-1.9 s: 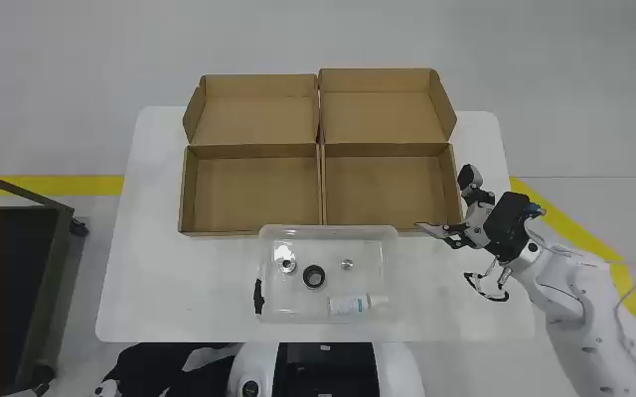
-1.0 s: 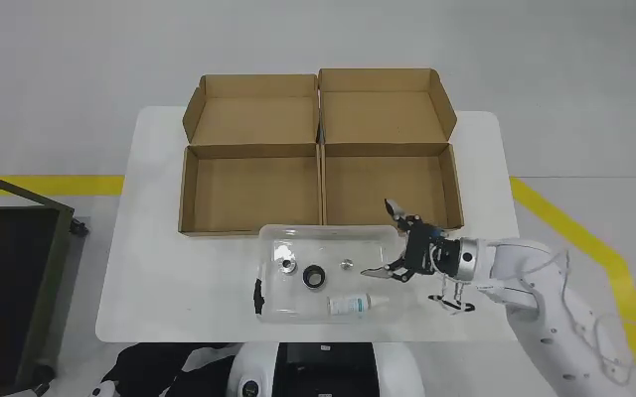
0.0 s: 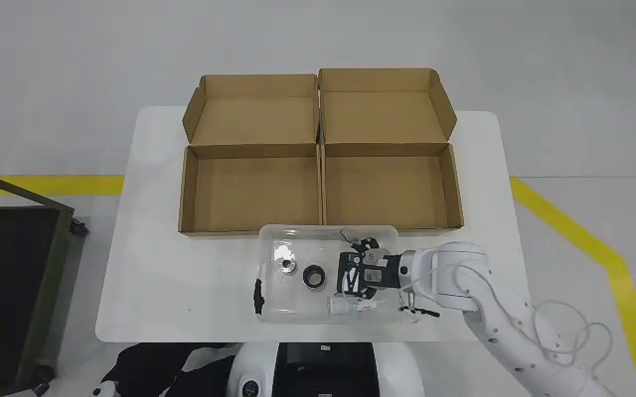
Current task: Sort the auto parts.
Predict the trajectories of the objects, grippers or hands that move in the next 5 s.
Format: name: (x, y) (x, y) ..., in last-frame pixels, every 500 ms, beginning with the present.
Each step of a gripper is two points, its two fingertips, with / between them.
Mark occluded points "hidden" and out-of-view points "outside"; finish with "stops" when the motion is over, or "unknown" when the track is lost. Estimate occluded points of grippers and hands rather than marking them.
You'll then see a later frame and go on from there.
small vial with silver cap: hidden hidden hidden hidden (330, 261) (313, 254) (316, 239) (347, 204) hidden hidden (351, 192)
robot's right gripper: (337, 298)/(343, 233) (340, 285)/(345, 245) (341, 277)/(344, 253) (341, 272)/(341, 266) (330, 266)/(330, 258) (318, 259)/(318, 249) (321, 244)/(322, 234) (347, 207)/(349, 200) (352, 194)/(354, 188) (352, 194)/(354, 189) (343, 201)/(351, 181)

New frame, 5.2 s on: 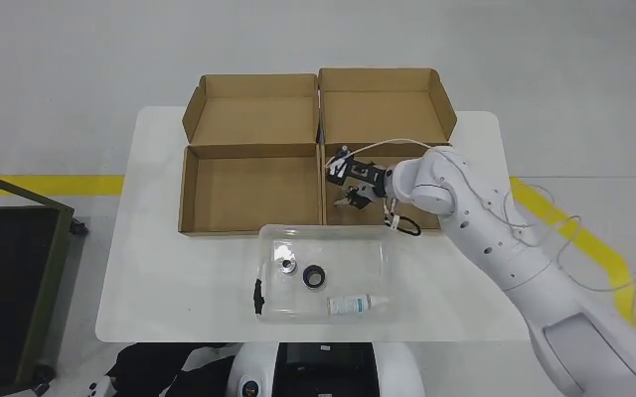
white bottle with nozzle: (356, 304) (356, 304) (356, 304) (356, 304) (356, 303) (356, 301) (354, 296) (351, 289) (347, 283) (346, 262) (353, 223)
robot's right gripper: (336, 206)/(352, 166) (330, 255)/(342, 187) (347, 297)/(351, 227) (353, 312)/(354, 253) (349, 314)/(348, 262) (346, 301)/(347, 256) (342, 298)/(343, 273) (342, 298)/(342, 276) (341, 300)/(340, 277) (332, 279)/(334, 254) (341, 238)/(348, 208)

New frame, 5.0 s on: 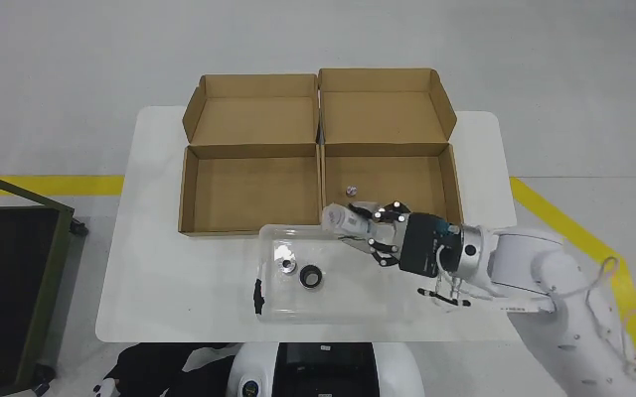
white bottle with nozzle: (353, 223) (377, 197) (383, 187) (383, 182) (384, 191) (386, 201) (385, 207) (383, 211) stops
robot's right gripper: (341, 238)/(348, 208) (371, 212)/(383, 178) (369, 199)/(382, 171) (370, 189)/(381, 168) (373, 197)/(383, 180) (373, 207)/(385, 184) (366, 202)/(387, 164) (339, 248)/(351, 196) (312, 292)/(316, 241) (306, 298)/(309, 251) (305, 298)/(306, 257)

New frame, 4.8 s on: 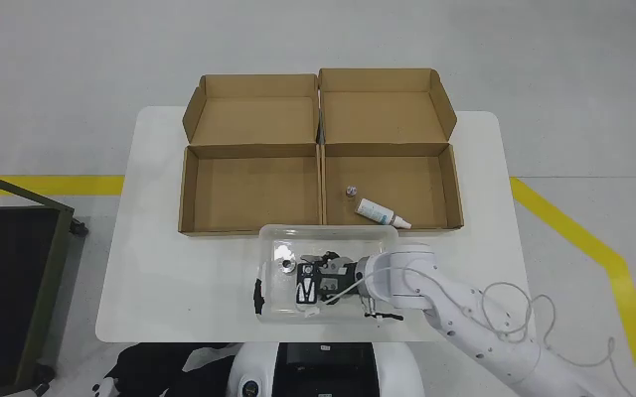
black cylindrical sleeve: hidden hidden (306, 273) (313, 261) (320, 248) (331, 237) (358, 225) (369, 213) (334, 204) (313, 197) (297, 189)
robot's right gripper: (305, 299)/(307, 256) (305, 290)/(306, 260) (303, 290)/(304, 260) (308, 277)/(310, 243) (313, 266)/(316, 230) (323, 254)/(326, 215) (356, 247)/(358, 200) (374, 234)/(376, 184) (324, 222)/(331, 184) (298, 208)/(308, 177) (286, 200)/(295, 173)

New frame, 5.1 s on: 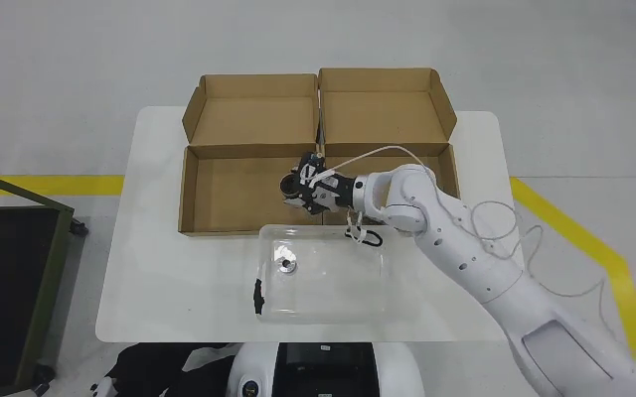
black cylindrical sleeve: (294, 188) (290, 200) (288, 205) stops
silver metal bushing: (287, 266) (287, 266) (287, 266) (287, 266) (287, 266) hidden hidden hidden (286, 259) (287, 239) (314, 204)
robot's right gripper: (286, 201)/(295, 175) (285, 212)/(293, 188) (285, 215)/(293, 191) (278, 214)/(290, 173) (277, 259)/(282, 205) (286, 289)/(286, 241) (283, 284)/(282, 248) (279, 278)/(279, 259) (280, 271)/(280, 251) (279, 250)/(281, 225) (306, 214)/(311, 190)

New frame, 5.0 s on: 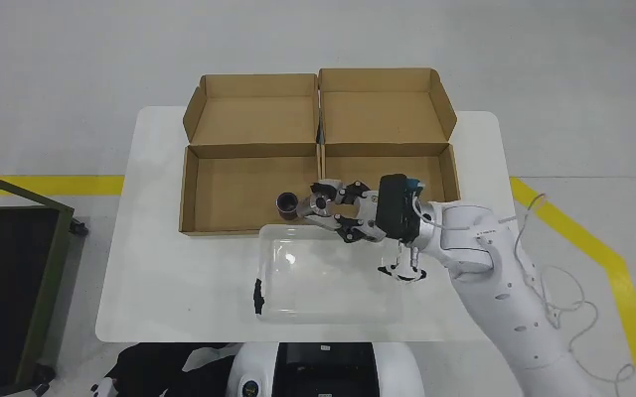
silver metal bushing: (314, 204) (299, 207) (272, 201) (260, 197) hidden hidden hidden hidden (262, 201) stops
robot's right gripper: (306, 214)/(311, 190) (289, 224)/(294, 202) (260, 213)/(264, 192) (246, 201)/(248, 182) (246, 204)/(249, 187) (251, 208)/(252, 191) (252, 213)/(254, 185) (232, 214)/(237, 150) (278, 213)/(299, 145) (353, 210)/(393, 150) (423, 221)/(477, 180)

